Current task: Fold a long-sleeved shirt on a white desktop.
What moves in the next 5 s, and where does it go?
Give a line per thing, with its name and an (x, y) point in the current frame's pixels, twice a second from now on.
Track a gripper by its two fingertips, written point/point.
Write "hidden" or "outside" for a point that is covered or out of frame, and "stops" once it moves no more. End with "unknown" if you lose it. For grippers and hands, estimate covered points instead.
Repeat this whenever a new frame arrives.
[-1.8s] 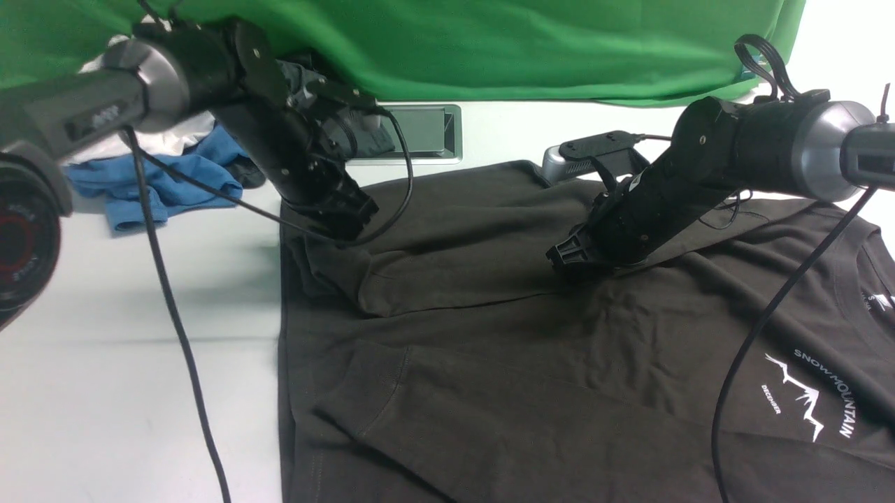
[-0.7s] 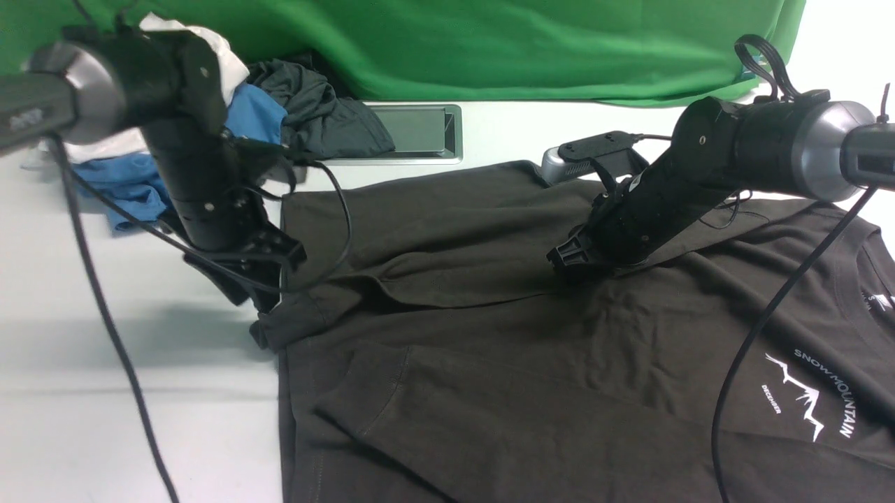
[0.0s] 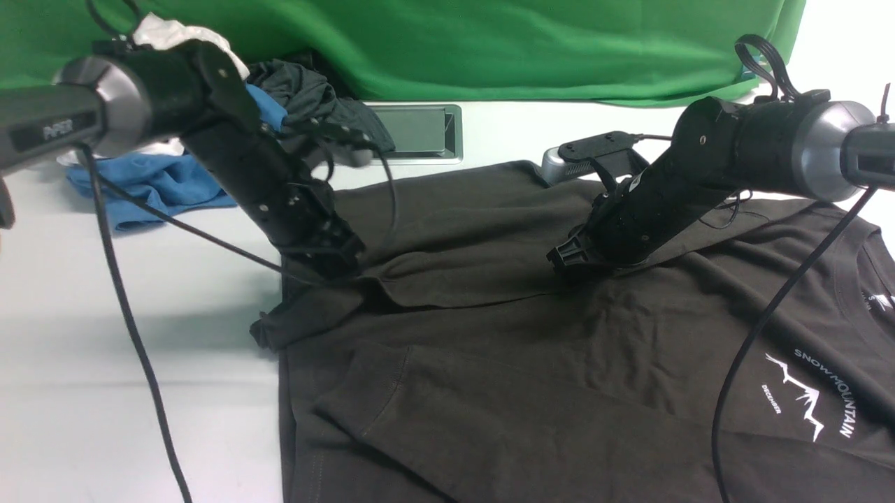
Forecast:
dark long-sleeved shirt: (587, 349) (587, 349) (587, 349) (587, 349) (587, 349) (587, 349) (587, 349) (588, 345) (589, 335) (590, 326) (590, 326)
robot's left gripper: (352, 284)/(353, 285) (369, 344)/(371, 345) (326, 214)/(328, 215) (329, 234)/(331, 235) (334, 233)/(336, 234) (347, 231)/(349, 232) (375, 226)/(377, 227) (365, 229)/(366, 230) (364, 231)/(366, 232) (389, 178)/(390, 179) (361, 258)/(362, 259)
robot's right gripper: (571, 277)/(589, 273) (571, 278)/(589, 273) (564, 175)/(584, 168) (608, 171)/(642, 146) (593, 169)/(623, 152) (598, 183)/(602, 181) (647, 144)/(649, 144) (570, 197)/(600, 169) (579, 183)/(583, 180) (604, 159)/(624, 151) (628, 86)/(653, 76)

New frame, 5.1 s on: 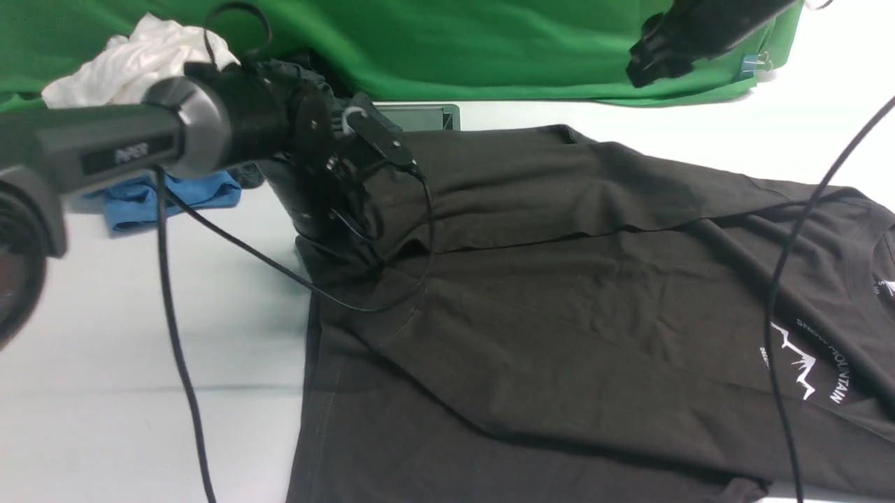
dark long-sleeved shirt: (590, 326) (590, 326) (590, 326) (590, 326) (590, 326) (589, 327) (585, 329) (585, 330) (587, 334) (563, 333) (549, 320)
robot's left gripper: (344, 251)/(345, 252) (310, 243)/(312, 244) (341, 452)/(348, 473) (351, 468)/outside (336, 490)/outside outside (300, 477)/(300, 481) (306, 468)/(307, 472) (294, 483)/(295, 487) (224, 461)/(225, 465) (260, 266)/(262, 268)
robot's right gripper: (638, 77)/(665, 68) (717, 140)/(744, 133) (764, 256)/(796, 252) (765, 254)/(796, 249) (759, 241)/(791, 236) (759, 246)/(791, 241) (870, 419)/outside outside outside outside outside

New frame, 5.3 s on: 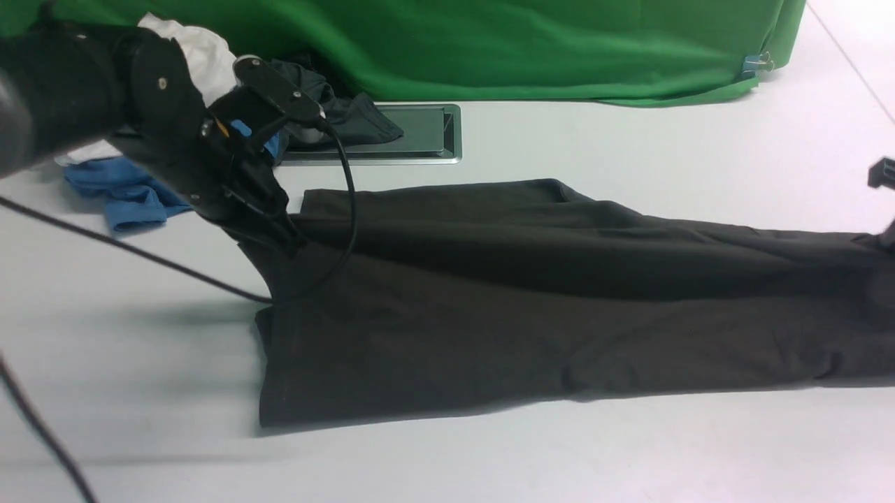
dark long-sleeved shirt: (550, 300) (549, 288) (547, 278) (541, 277) (541, 277) (541, 277) (541, 277) (541, 277) (544, 277) (552, 279) (605, 285)
robot's left gripper: (270, 227)/(272, 229) (265, 204)/(267, 205) (269, 189)/(270, 191) (254, 152)/(279, 174) (314, 201)/(316, 202) (312, 288)/(314, 289) (206, 341)/(209, 342) (234, 347)/(236, 348) (239, 338)/(241, 339) stops
robot's right gripper: (885, 250)/(894, 254) (835, 208)/(843, 211) (823, 188)/(858, 202) (703, 165)/(716, 164) (565, 214)/(576, 207) (620, 108)/(633, 103) (786, 161)/(814, 153) (881, 243)/outside (848, 269)/outside (827, 279)/(850, 283) outside

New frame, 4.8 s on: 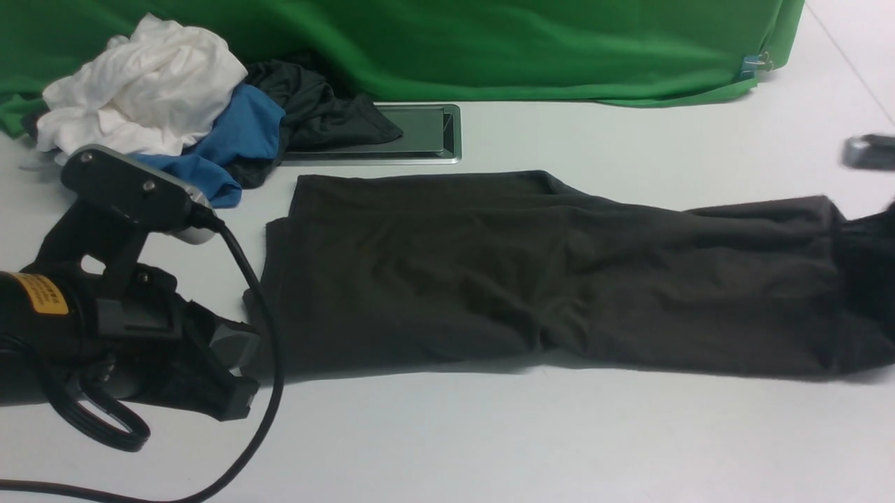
dark long-sleeved shirt: (557, 279) (622, 278) (603, 254) (568, 251) (550, 271) (540, 278) stops
robot's left gripper: (241, 341)/(243, 342) (242, 336)/(244, 337) (242, 335)/(244, 337) (242, 332)/(244, 334) (243, 326)/(245, 328) (243, 326)/(245, 328) (302, 275)/(304, 276) (299, 277)/(301, 278) (221, 311)/(223, 313) (168, 309)/(171, 311) (166, 309)/(168, 311)
robot's right gripper: (856, 288)/(867, 289) outside (753, 34)/(762, 40) (514, 63)/(522, 67) (446, 141)/(458, 147) (558, 128)/(582, 131) (662, 208)/(672, 208) (647, 193)/(655, 192) (698, 147)/(708, 146) (577, 267)/(580, 266) (630, 323)/(634, 322)

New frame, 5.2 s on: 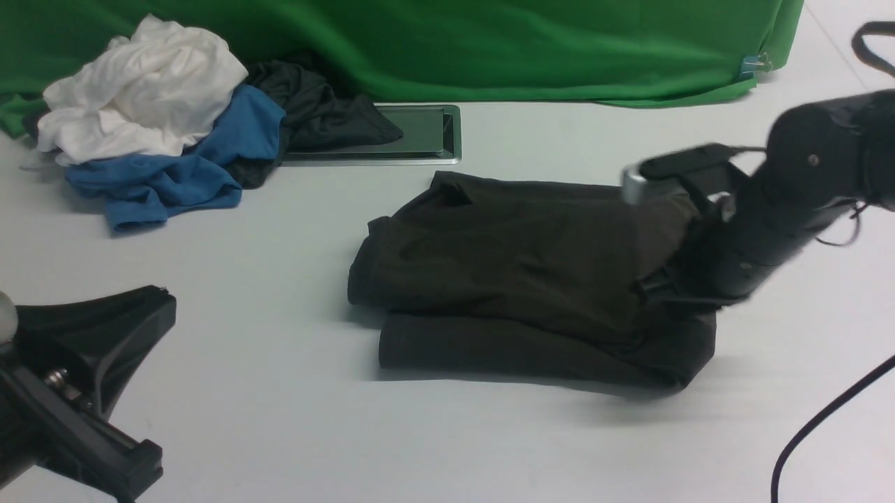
robot's left gripper: (161, 305)/(164, 306) (161, 304)/(163, 306) (162, 311)/(165, 313) (152, 280)/(155, 281) (112, 315)/(115, 317) (61, 372)/(64, 374) (85, 387)/(88, 389) stops
robot's right gripper: (670, 311)/(674, 310) (700, 314)/(710, 313) (657, 221)/(704, 226) (653, 206)/(668, 206) (696, 139)/(730, 138) (876, 291)/(886, 291) outside outside outside outside outside

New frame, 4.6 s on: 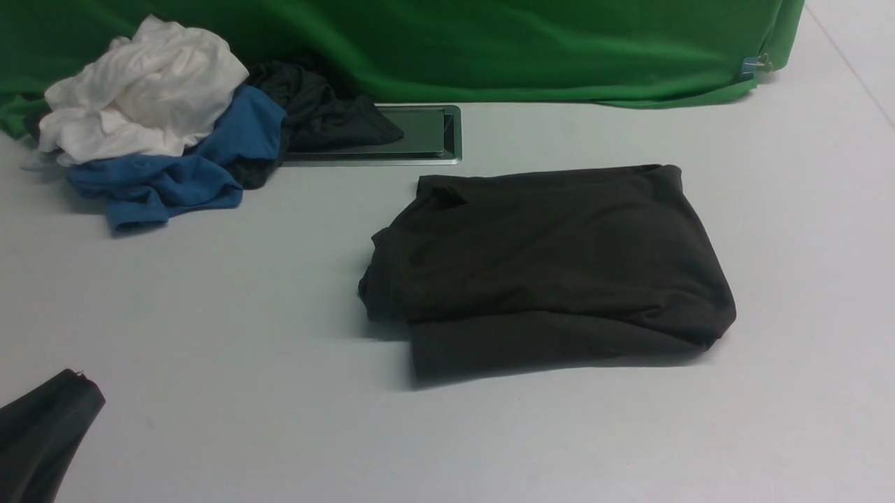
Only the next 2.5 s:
robot's left gripper: (81, 387)/(85, 389) (77, 384)/(81, 386) (60, 415)/(64, 415) (74, 428)/(77, 428) stops

